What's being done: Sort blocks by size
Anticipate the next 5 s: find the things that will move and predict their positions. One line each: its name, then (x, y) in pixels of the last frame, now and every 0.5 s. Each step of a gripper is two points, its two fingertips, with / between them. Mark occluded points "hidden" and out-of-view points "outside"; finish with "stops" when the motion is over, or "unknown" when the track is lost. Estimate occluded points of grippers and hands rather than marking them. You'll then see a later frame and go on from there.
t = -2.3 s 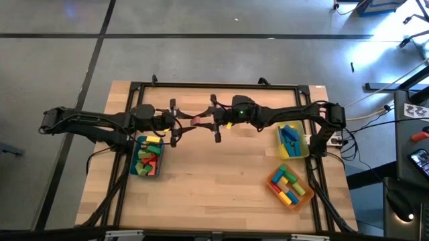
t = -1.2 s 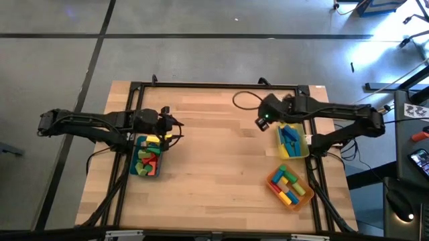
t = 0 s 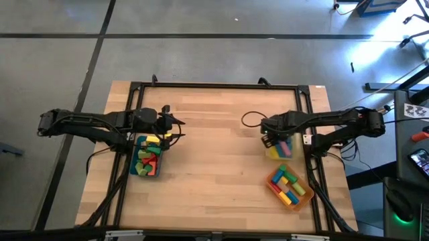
pink block: (285, 148) (278, 149) (272, 150) stops
yellow container with blocks: (280, 141) (276, 141) (271, 141) stops
robot's right gripper: (274, 140)/(283, 136) (260, 137)/(268, 132) (269, 120)/(278, 114) (282, 103)/(292, 99) (284, 107)/(293, 102) (282, 113)/(291, 108) (283, 116)/(290, 112) (288, 113)/(290, 112) (284, 108)/(284, 108) (284, 108)/(286, 107) (283, 110)/(291, 106)

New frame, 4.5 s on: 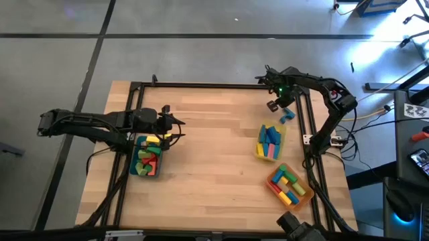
long blue block: (289, 112) (289, 112) (289, 112) (289, 113) (288, 112) (285, 106) (277, 106) (269, 122) (267, 137) stops
robot's right gripper: (284, 108)/(286, 107) (283, 110)/(291, 106) (283, 111)/(289, 108) (287, 112)/(289, 111) (286, 111)/(288, 110) (282, 104)/(284, 103) (273, 101)/(275, 100) (270, 118)/(271, 116) (268, 135)/(270, 133) (267, 138)/(272, 132) (277, 113)/(285, 107)

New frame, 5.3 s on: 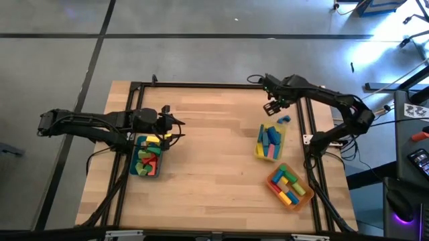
pink block: (271, 151) (271, 151) (271, 151) (271, 152) (271, 152) (271, 152) (269, 155) (267, 159) (268, 157) stops
yellow container with blocks: (270, 141) (270, 141) (270, 141) (270, 142) (270, 142) (270, 142) (269, 145) stops
long blue block: (265, 139) (265, 139) (265, 139) (265, 140) (265, 140) (265, 140) (263, 143) stops
robot's right gripper: (278, 108)/(286, 104) (280, 113)/(288, 109) (281, 119)/(289, 115) (285, 119)/(287, 117) (288, 116)/(288, 116) (287, 118)/(288, 117) (275, 127)/(281, 122) (280, 128)/(287, 122) (278, 127)/(285, 123) stops

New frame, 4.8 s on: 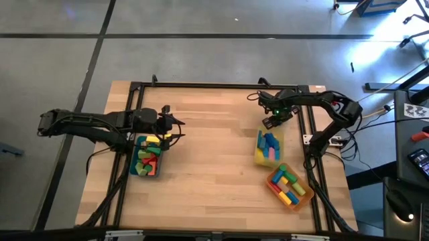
pink block: (271, 154) (268, 157) (265, 159) stops
blue arch block: hidden hidden hidden hidden hidden hidden hidden hidden hidden (231, 105) (218, 114)
robot's right gripper: (278, 124)/(284, 121) (278, 124)/(284, 121) (277, 122)/(283, 118) (284, 120)/(287, 114) (284, 118)/(286, 112) (278, 115)/(280, 108) (279, 115)/(281, 108) (274, 116)/(276, 109) (271, 114)/(272, 113) (249, 104)/(249, 103) (218, 113)/(219, 112)

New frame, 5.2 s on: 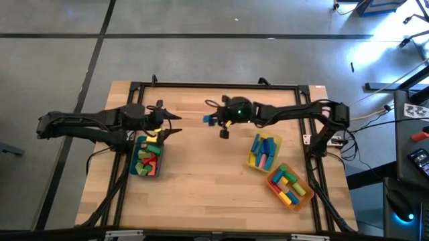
yellow container with blocks: (264, 152) (264, 152) (264, 152) (264, 152) (264, 152) (264, 152) (264, 152) (264, 152) (264, 152) (267, 143) (270, 132)
long blue block: (257, 148) (257, 148) (257, 148) (257, 148) (257, 148) hidden hidden (257, 148) (257, 148) (261, 139) (265, 129)
blue arch block: (208, 120) (188, 138) (163, 147) (152, 149) stops
robot's left gripper: (182, 120)/(182, 130) (177, 115)/(178, 125) (173, 112)/(174, 123) (173, 112)/(173, 123) (173, 112)/(173, 123) (169, 112)/(170, 122) (169, 116)/(169, 126) stops
robot's right gripper: (209, 119)/(209, 117) (188, 136)/(188, 134) (162, 145)/(162, 144) (149, 147)/(149, 146) (149, 148)/(149, 143) (152, 151)/(153, 142) (186, 164)/(184, 157) (226, 178)/(225, 174) (238, 172)/(238, 172) (253, 176)/(253, 176) (260, 159)/(260, 159)

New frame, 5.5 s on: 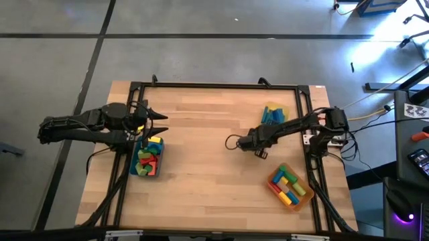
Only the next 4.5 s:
robot's left gripper: (168, 119)/(168, 128) (168, 119)/(168, 129) (169, 120)/(170, 130) (170, 121)/(171, 130) (170, 118)/(171, 126) (171, 125)/(171, 127) (170, 128)/(170, 128) stops
robot's right gripper: (268, 139)/(268, 139) (276, 133)/(276, 132) (246, 141)/(246, 140) (239, 128)/(239, 127) (240, 125)/(240, 125) (255, 128)/(255, 127) (260, 128)/(260, 128) (262, 126)/(262, 126) stops

